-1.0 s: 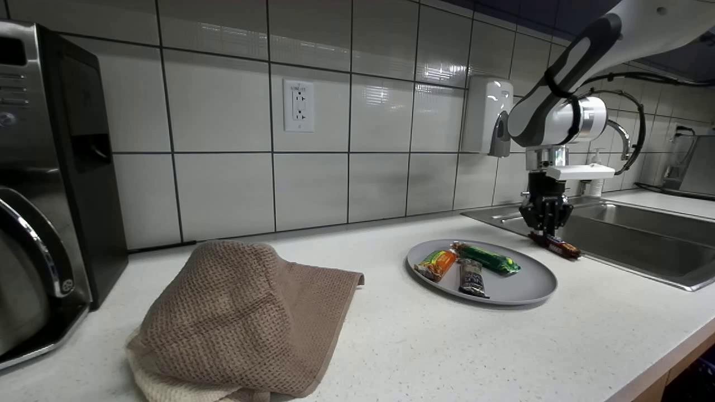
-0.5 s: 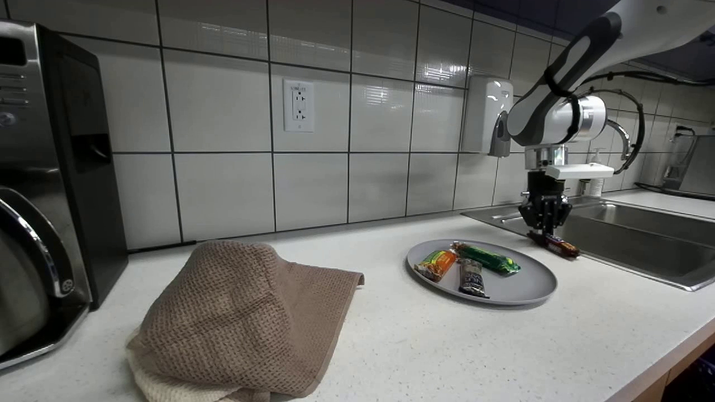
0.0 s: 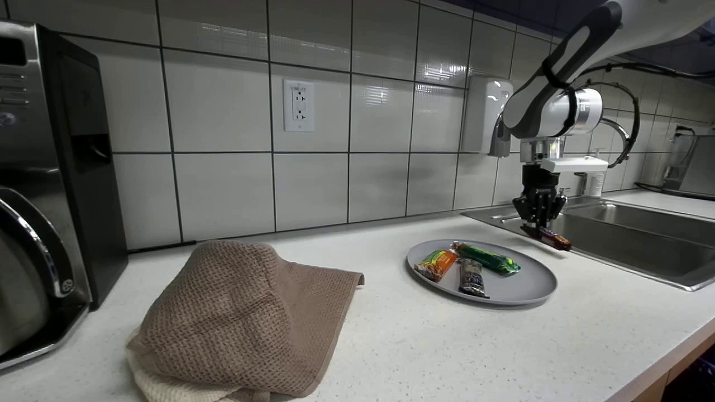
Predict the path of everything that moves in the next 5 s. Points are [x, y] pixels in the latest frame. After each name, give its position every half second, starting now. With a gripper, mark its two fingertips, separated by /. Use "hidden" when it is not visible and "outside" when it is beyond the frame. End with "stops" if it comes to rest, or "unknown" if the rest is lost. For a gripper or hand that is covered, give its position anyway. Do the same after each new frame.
brown wrapped snack bar: [546, 237] [540, 232] [530, 231] [519, 234] [509, 239] [504, 243] [507, 249] [508, 257] stops
gripper: [542, 238]/[537, 238] [534, 232]/[529, 232] [525, 232]/[520, 232] [513, 235]/[508, 235] [501, 240]/[496, 241] [496, 245]/[491, 246] [500, 247]/[491, 249] [507, 240]/[483, 244] [512, 230]/[483, 235] [525, 230]/[493, 234] [545, 235]/[510, 240]

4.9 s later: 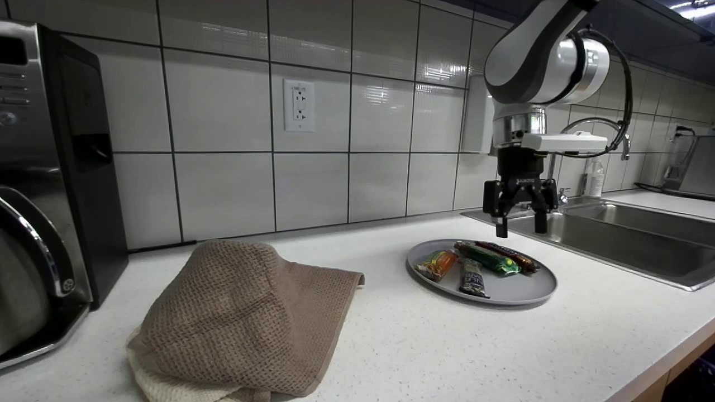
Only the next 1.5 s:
gripper: [539, 234]/[505, 238] [561, 239]/[524, 244] [585, 245]/[545, 251] [607, 249]/[564, 257]

